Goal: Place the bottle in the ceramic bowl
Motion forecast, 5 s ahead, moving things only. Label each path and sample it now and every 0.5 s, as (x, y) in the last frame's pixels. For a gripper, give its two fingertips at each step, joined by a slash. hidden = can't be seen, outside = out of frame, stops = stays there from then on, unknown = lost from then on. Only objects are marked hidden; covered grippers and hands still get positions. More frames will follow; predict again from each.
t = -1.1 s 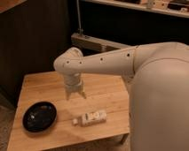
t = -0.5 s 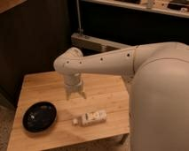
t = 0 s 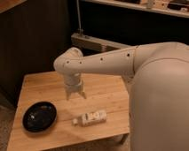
clear plastic bottle with white label: (91, 119) (91, 119) (91, 119) (91, 119) (91, 119) (91, 119) (91, 119) (91, 119) (91, 119) (91, 119) (87, 118)
robot's right gripper: (66, 98)/(85, 96) (66, 98)/(85, 96) (66, 98)/(85, 96) (64, 96)/(82, 91) (66, 101)/(79, 86) (79, 101)/(83, 83) (83, 102)/(84, 83) (87, 115)/(85, 97) (91, 123)/(86, 107) (92, 127)/(87, 111) (82, 120)/(80, 113)

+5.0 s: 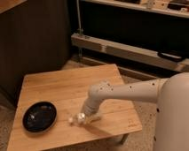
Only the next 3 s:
clear plastic bottle with white label: (87, 118) (76, 104) (59, 111) (42, 118) (25, 125) (32, 121) (35, 119)
robot's right gripper: (82, 120)/(80, 113) (70, 104)/(69, 103) (49, 98)/(49, 96) (29, 116)/(29, 114) (22, 134)/(13, 122) (29, 132)/(16, 116) (30, 132)/(17, 115)

